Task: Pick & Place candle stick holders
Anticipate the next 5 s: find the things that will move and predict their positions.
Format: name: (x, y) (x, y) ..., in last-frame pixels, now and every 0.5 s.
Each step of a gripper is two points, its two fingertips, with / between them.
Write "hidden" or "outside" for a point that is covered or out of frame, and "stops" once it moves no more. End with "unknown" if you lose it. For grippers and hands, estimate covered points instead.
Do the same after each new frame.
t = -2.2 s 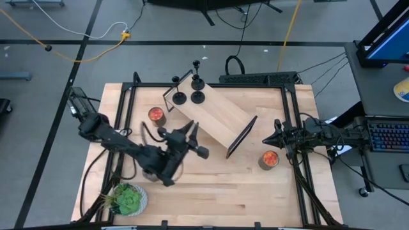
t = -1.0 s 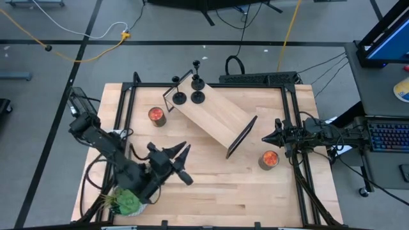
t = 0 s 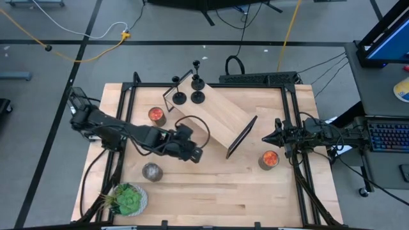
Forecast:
robot's left gripper: (197, 143)/(198, 144) (163, 128)/(164, 128) (152, 114)/(156, 115) (149, 117)/(157, 119) (152, 119)/(160, 123) (156, 115)/(164, 120) (154, 123)/(161, 127) (150, 124)/(157, 129) (152, 125)/(158, 130) (154, 129)/(157, 131) (158, 135)/(158, 135)

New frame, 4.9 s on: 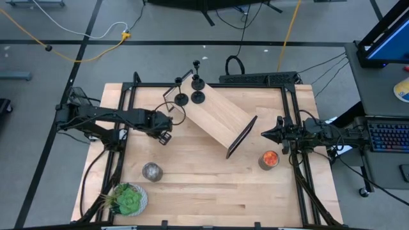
glass jar candle with red-orange top: hidden (165, 132) (179, 139) (196, 149) (213, 142) (217, 128) (213, 122) (210, 117) stops
robot's left gripper: (157, 135)/(157, 135) (165, 138)/(165, 138) (180, 140)/(180, 140) (196, 151)/(196, 151) (212, 144)/(212, 144) (218, 129)/(218, 129) (216, 123)/(216, 123) (213, 120)/(213, 120) stops

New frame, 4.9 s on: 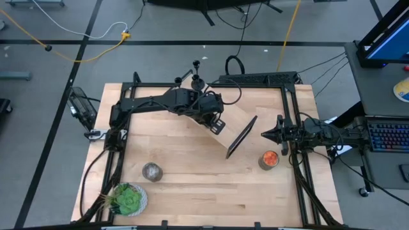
robot's left gripper: (212, 120)/(212, 120) (212, 118)/(213, 119) (211, 117)/(216, 120) (214, 115)/(220, 120) (214, 108)/(219, 112) (192, 139)/(199, 142) (165, 167)/(173, 169) (154, 172)/(162, 176) (152, 173)/(159, 177) (157, 175)/(159, 176) (163, 179)/(163, 179)

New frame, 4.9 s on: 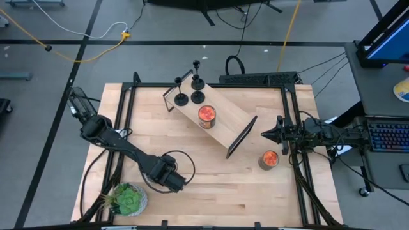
grey glass candle holder: hidden hidden (194, 162) (201, 166) (203, 169) (203, 169) (199, 168) (197, 168) stops
robot's left gripper: (161, 178)/(161, 178) (177, 170)/(177, 170) (192, 164)/(192, 164) (198, 171)/(198, 171) (201, 172)/(201, 172) (198, 176)/(198, 176) (197, 175)/(197, 175) (198, 176)/(198, 176) (199, 175)/(199, 175) stops
robot's right gripper: (262, 135)/(262, 135) (260, 134)/(260, 134) (244, 146)/(243, 145) (235, 158)/(233, 152) (226, 167)/(221, 155) (210, 173)/(205, 156) (203, 175)/(198, 158) (197, 177)/(192, 161) stops

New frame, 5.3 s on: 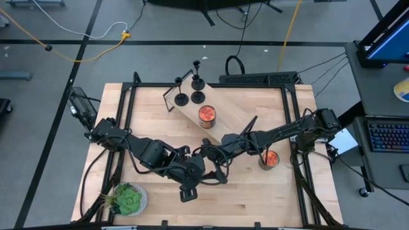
grey glass candle holder: (196, 167) (196, 167) (197, 167) (198, 166) (199, 166) (200, 165) (200, 164) (201, 161) (210, 145) (223, 120) (227, 104)
robot's left gripper: (201, 174)/(201, 174) (201, 174)/(201, 174) (203, 172)/(203, 172) (202, 172)/(202, 172) (203, 172)/(203, 172) (204, 172)/(204, 172) (204, 169)/(205, 173) (201, 161)/(203, 169) (189, 150)/(192, 158) (195, 151)/(198, 158) (195, 146)/(200, 150)
robot's right gripper: (197, 179)/(192, 163) (198, 179)/(193, 163) (197, 179)/(191, 161) (197, 179)/(192, 161) (197, 179)/(192, 162) (197, 178)/(192, 163) (197, 178)/(192, 162) (197, 176)/(192, 161) (202, 162)/(200, 145) (217, 120)/(221, 104) (221, 104)/(225, 90)

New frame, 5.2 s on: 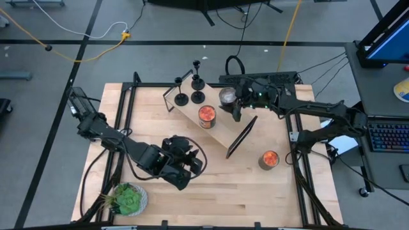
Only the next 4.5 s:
grey glass candle holder: (228, 98) (226, 101) (224, 104) (223, 105) (223, 104) (224, 105) (224, 105) (224, 105) (223, 106) (222, 108)
robot's left gripper: (194, 146)/(199, 149) (190, 143)/(196, 146) (178, 137)/(183, 140) (172, 137)/(177, 140) stops
robot's right gripper: (219, 105)/(223, 92) (217, 106)/(220, 94) (215, 106)/(219, 95) (212, 106)/(217, 95) (212, 104)/(217, 93) (219, 97)/(223, 85) (231, 91)/(233, 89) (229, 94)/(229, 93) (227, 96)/(227, 96) (230, 93)/(230, 93)

